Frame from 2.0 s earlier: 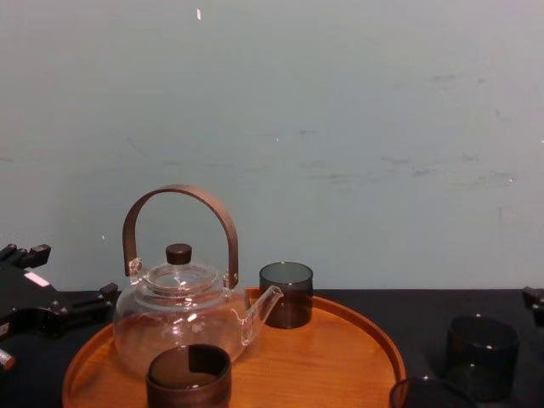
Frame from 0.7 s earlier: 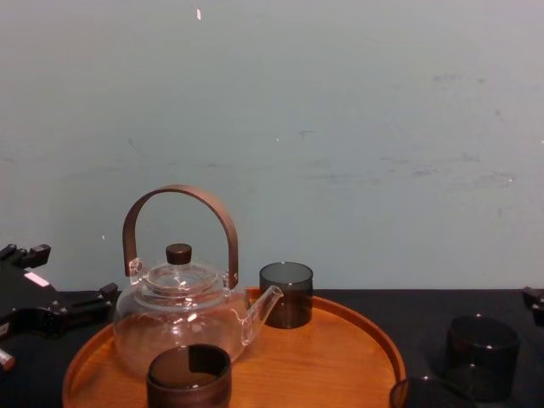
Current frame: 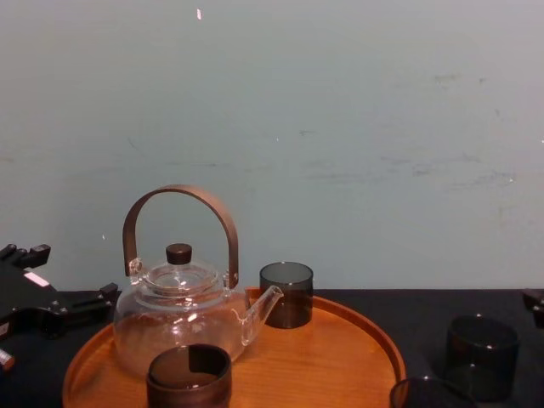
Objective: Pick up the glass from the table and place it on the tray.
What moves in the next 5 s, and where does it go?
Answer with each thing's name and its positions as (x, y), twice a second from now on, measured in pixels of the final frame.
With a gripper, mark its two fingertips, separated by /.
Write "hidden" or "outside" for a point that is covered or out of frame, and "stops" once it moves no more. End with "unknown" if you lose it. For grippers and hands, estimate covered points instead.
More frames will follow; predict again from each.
right gripper: (524, 298)/(542, 258) (519, 304)/(542, 262) (478, 342)/(542, 294) (430, 381)/(496, 326) (420, 400)/(484, 343) (420, 404)/(484, 364) (420, 406)/(482, 382) (419, 406)/(479, 385) (418, 406)/(475, 389) (413, 406)/(469, 391) (401, 406)/(453, 389)

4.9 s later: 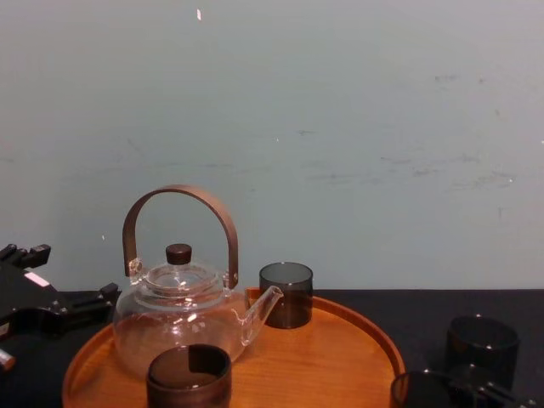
smoky grey glass cup: (434, 400) (433, 400) (433, 400) (433, 400) (427, 394) (389, 378) (351, 369) (320, 368) (310, 366) (303, 363) (298, 364)
right gripper: (401, 406)/(454, 388) (399, 406)/(451, 389) (399, 406)/(450, 389) (399, 406)/(450, 389) (392, 406)/(444, 377) (354, 394)/(406, 354) (315, 385)/(367, 340) (285, 385)/(336, 337) (276, 381)/(326, 335) (268, 379)/(319, 331) (263, 380)/(314, 334)

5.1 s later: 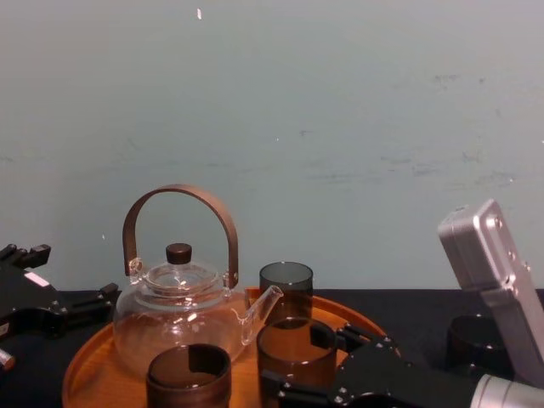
smoky grey glass cup: (297, 365) (295, 373) (293, 383) stops
right gripper: (263, 381)/(313, 335) (261, 389)/(310, 345) (258, 403)/(309, 357) (257, 406)/(311, 359) (268, 406)/(323, 367) (303, 406)/(360, 377) (364, 406)/(422, 381) (438, 406)/(494, 384) (511, 396)/(542, 350) (525, 373)/(542, 329) (497, 360)/(541, 324)

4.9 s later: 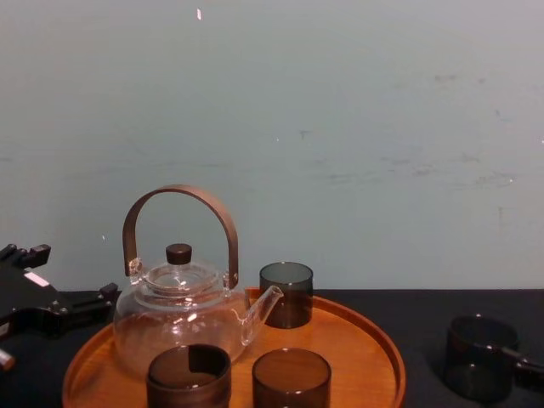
smoky grey glass cup: (481, 358) (481, 358) (481, 358) (480, 357) (478, 354) (478, 353) (474, 342) (447, 315) (400, 298) (361, 303) (344, 316)
right gripper: (502, 360)/(542, 321) (480, 363)/(527, 333) (461, 363)/(510, 336) (448, 362)/(496, 334) (443, 362)/(490, 334) (442, 361)/(489, 334) (439, 351)/(484, 324) (412, 327)/(454, 298) (367, 312)/(405, 280) (329, 318)/(368, 285) (312, 331)/(351, 297)

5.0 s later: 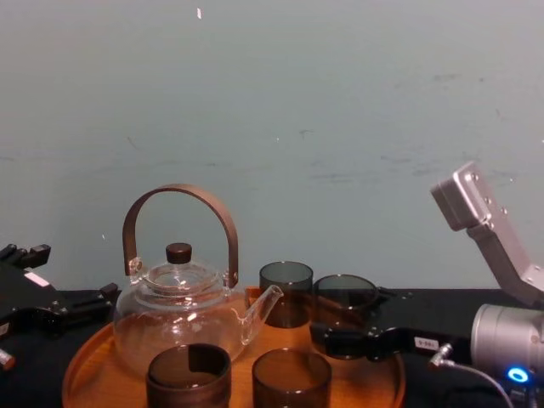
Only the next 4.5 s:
smoky grey glass cup: (344, 316) (342, 323) (341, 331) (339, 342) stops
right gripper: (312, 331)/(351, 297) (310, 338)/(349, 303) (309, 343)/(348, 309) (313, 348)/(354, 312) (327, 356)/(368, 319) (344, 364)/(386, 328) (372, 363)/(414, 326) (399, 361)/(443, 324) (443, 344)/(484, 308) (498, 317)/(534, 281)

